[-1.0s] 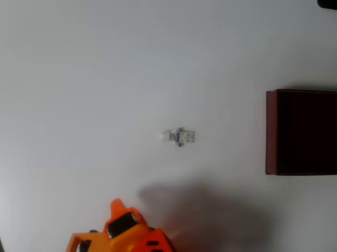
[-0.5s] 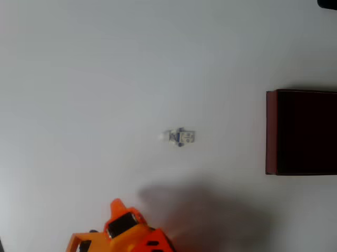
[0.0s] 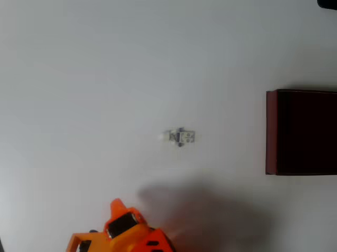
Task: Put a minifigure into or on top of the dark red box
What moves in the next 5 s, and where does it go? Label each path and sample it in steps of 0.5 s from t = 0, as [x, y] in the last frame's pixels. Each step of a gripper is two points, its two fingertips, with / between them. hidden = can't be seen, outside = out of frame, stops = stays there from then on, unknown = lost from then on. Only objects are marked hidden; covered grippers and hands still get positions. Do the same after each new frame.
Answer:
gripper: [118, 202]/[118, 202] [118, 202]/[112, 195] [111, 185]/[102, 166] [145, 173]/[131, 133] [187, 168]/[184, 128] [183, 155]/[188, 126] [180, 153]/[183, 123] [180, 157]/[183, 129] [185, 155]/[188, 128] [187, 153]/[189, 127] [187, 155]/[188, 146]

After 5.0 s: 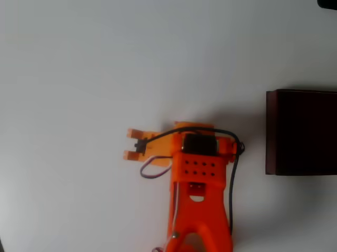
gripper: [187, 155]/[188, 146] [187, 157]/[187, 151] [206, 147]/[207, 141] [316, 154]/[321, 150] [314, 143]/[334, 124] [249, 140]/[261, 110] [147, 161]/[144, 137] [126, 184]/[125, 182] [123, 195]/[123, 195] [113, 205]/[113, 205] [107, 213]/[107, 213]

